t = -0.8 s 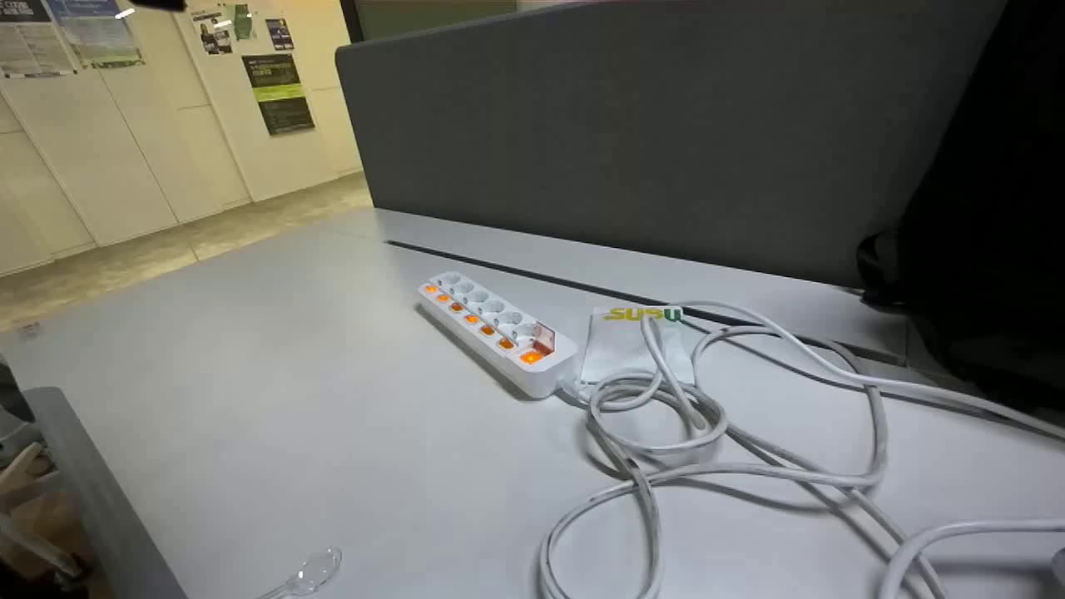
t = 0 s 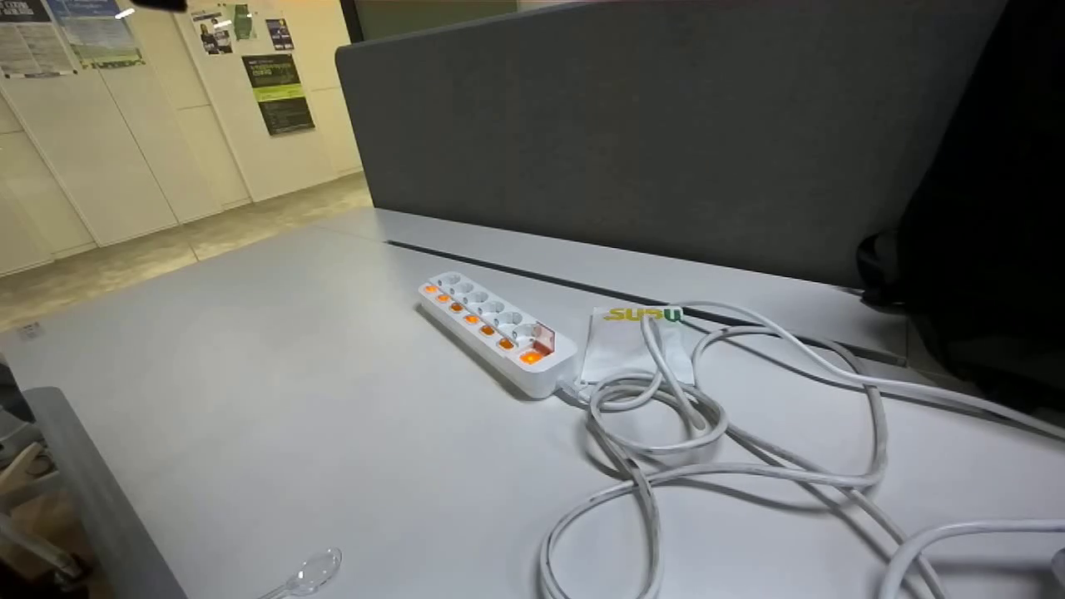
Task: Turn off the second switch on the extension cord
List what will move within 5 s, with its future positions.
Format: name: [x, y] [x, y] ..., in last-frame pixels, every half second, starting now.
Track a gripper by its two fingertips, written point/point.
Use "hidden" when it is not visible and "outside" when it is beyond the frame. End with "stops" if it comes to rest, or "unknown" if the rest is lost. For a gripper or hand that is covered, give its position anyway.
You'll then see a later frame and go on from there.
black robot gripper: outside outside [358, 126]/[403, 135] [378, 155]/[411, 161] [401, 187]/[420, 190] [423, 220]/[429, 220] [426, 244]/[432, 244] [429, 266]/[436, 266] [438, 279]/[444, 279] [446, 291]/[451, 291] [445, 294]/[450, 294]

